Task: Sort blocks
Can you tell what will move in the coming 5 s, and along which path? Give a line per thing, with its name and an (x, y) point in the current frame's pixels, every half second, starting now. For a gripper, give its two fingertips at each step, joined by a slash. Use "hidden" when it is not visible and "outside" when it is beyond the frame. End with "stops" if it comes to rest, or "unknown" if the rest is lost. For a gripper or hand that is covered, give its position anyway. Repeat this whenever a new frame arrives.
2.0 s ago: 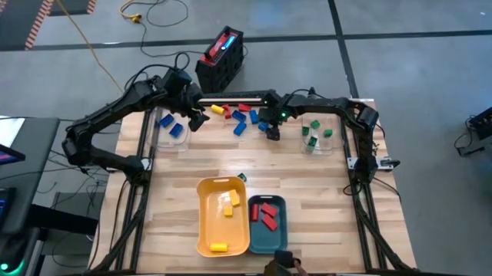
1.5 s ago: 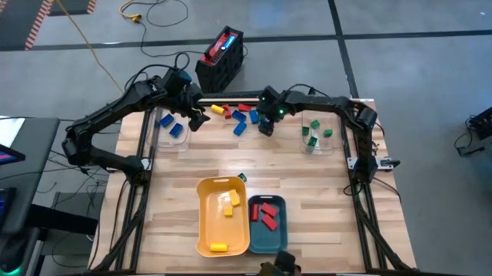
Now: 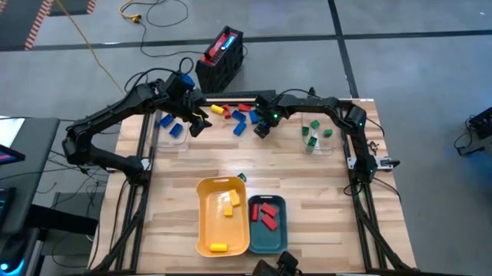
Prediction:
blue block: (262, 126) (262, 128) (264, 132) (261, 125) (256, 113) (251, 111) (249, 111) (248, 112) (247, 114) (240, 114) (206, 110)
robot's left gripper: (209, 118)/(212, 125) (208, 119)/(211, 127) (207, 125)/(209, 134) (232, 108)/(232, 121) (242, 101)/(242, 118) (250, 98)/(251, 115) (252, 99)/(253, 116) (253, 104)/(254, 117) (253, 106)/(253, 115) (251, 105)/(252, 115) (208, 101)/(211, 110)
robot's right gripper: (261, 132)/(269, 123) (263, 134)/(269, 126) (263, 138)/(267, 130) (260, 132)/(265, 123) (254, 120)/(257, 112) (249, 119)/(251, 112) (247, 117)/(248, 111) (247, 121)/(247, 114) (247, 120)/(247, 113) (249, 116)/(250, 107) (267, 103)/(271, 93)

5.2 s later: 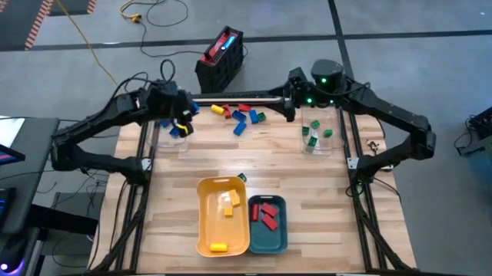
blue block: (193, 108) (179, 123) (181, 129) (183, 134) stops
robot's left gripper: (196, 103)/(199, 112) (177, 114)/(183, 118) (174, 128)/(180, 132) (177, 112)/(185, 119) (211, 103)/(214, 112) (217, 110)/(217, 119) (212, 101)/(210, 111) (222, 91)/(220, 102) (216, 98)/(214, 108) (215, 98)/(210, 108) (218, 101)/(213, 110)
robot's right gripper: (263, 104)/(267, 93) (253, 114)/(257, 102) (250, 122)/(253, 110) (253, 116)/(257, 104) (259, 112)/(264, 102) (262, 125)/(268, 114) stops

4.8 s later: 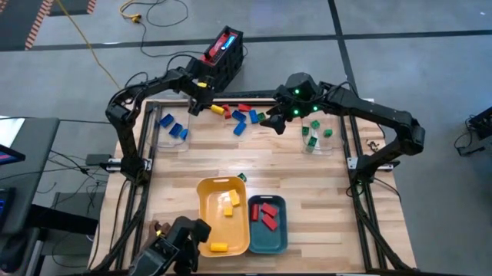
robot's right gripper: (260, 124)/(266, 114) (262, 124)/(269, 115) (262, 122)/(269, 112) (262, 120)/(269, 112) (262, 121)/(269, 113) (259, 119)/(266, 111) (259, 122)/(265, 114) (258, 121)/(265, 114) (257, 120)/(263, 112) (259, 112)/(266, 106) (257, 113)/(263, 103)

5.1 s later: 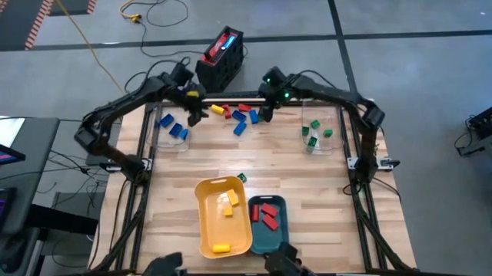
robot's left gripper: (209, 109)/(210, 116) (201, 107)/(203, 114) (205, 107)/(207, 115) (206, 106)/(208, 114) (206, 107)/(208, 115) (210, 112)/(211, 120) (210, 115)/(212, 123) stops
robot's right gripper: (257, 115)/(263, 106) (257, 116)/(266, 109) (257, 114)/(267, 108) (258, 118)/(269, 112) (260, 130)/(269, 123) (261, 118)/(271, 111) (254, 123)/(263, 116) (254, 119)/(264, 113) (259, 113)/(269, 109) (257, 120)/(265, 112) (258, 124)/(264, 114)

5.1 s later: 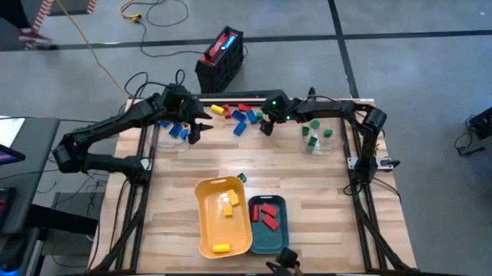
green cube: (260, 117) (260, 117) (259, 116) (257, 116) (254, 119) (254, 119) (254, 119) (254, 119) (255, 126) (257, 142) (258, 153)
robot's right gripper: (258, 123)/(263, 113) (257, 121)/(264, 111) (255, 121)/(261, 112) (255, 124)/(259, 117) (252, 126)/(255, 120) (250, 122)/(256, 114) (252, 124)/(258, 116) (254, 122)/(257, 117) (256, 122)/(258, 120) (261, 130)/(263, 127) (269, 133)/(270, 129)

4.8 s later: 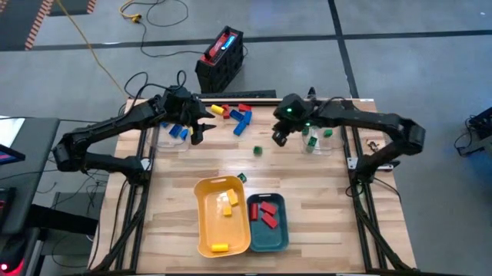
green cube: (258, 151) (258, 156) (258, 160) (258, 162) (261, 150) hidden hidden hidden hidden hidden hidden
robot's left gripper: (216, 118)/(217, 126) (217, 117)/(218, 125) (219, 121)/(219, 130) (219, 121)/(219, 130) (219, 120)/(220, 129) (221, 116)/(222, 125) (223, 113)/(224, 121) (221, 128)/(222, 135) (217, 141)/(216, 148) (207, 141)/(207, 149) (210, 140)/(211, 148)
robot's right gripper: (272, 129)/(273, 127) (258, 166)/(259, 155) (255, 172)/(256, 159) (257, 175)/(258, 162) (259, 159)/(260, 155) (304, 134)/(308, 129) (313, 135)/(319, 132) (302, 124)/(310, 118) (262, 160)/(267, 150) (247, 174)/(247, 163) (242, 178)/(240, 166)

